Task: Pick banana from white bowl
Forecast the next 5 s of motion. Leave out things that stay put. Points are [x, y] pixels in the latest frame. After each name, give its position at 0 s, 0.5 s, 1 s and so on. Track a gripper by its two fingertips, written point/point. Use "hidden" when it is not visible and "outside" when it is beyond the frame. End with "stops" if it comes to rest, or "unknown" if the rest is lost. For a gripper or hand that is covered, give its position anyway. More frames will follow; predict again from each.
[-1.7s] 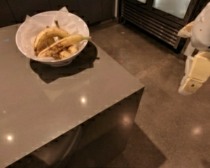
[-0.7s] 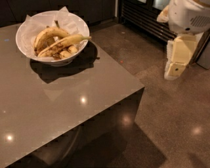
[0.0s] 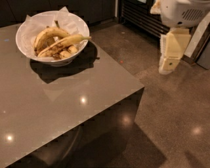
robot gripper: [163, 72]/[152, 12] [158, 55]/[147, 3] [152, 44]/[142, 0] [147, 35]/[136, 0] [143, 28]/[132, 0] [139, 23]/[127, 0] [127, 22]/[115, 0] [112, 23]/[100, 0] [103, 24]/[90, 0] [94, 24]/[81, 1] [86, 24]/[73, 5]

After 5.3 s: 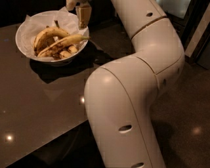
robot gripper: [82, 28]/[69, 9] [77, 34]/[65, 14] [74, 37]/[63, 19] [72, 39]/[62, 23] [69, 41]/[60, 27] [68, 42]/[61, 31] [68, 43]/[61, 34] [68, 45]/[61, 36] [69, 46]/[61, 37] [69, 47]/[61, 39] [69, 48]/[62, 39]

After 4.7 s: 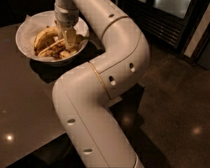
long spotted yellow banana: [62, 44] [62, 44] [62, 44] [63, 44] [63, 42] [63, 40] [64, 41] [63, 42] [61, 48] [59, 54] [58, 60]
robot gripper: [69, 48]/[61, 39] [69, 47]/[62, 39] [68, 47]/[62, 39] [69, 46]/[63, 38] [70, 43]/[63, 35] [71, 41]/[64, 32] [71, 41]/[64, 32] [70, 43]/[63, 33] [67, 49]/[62, 38] [67, 56]/[61, 44] [66, 64]/[60, 50]

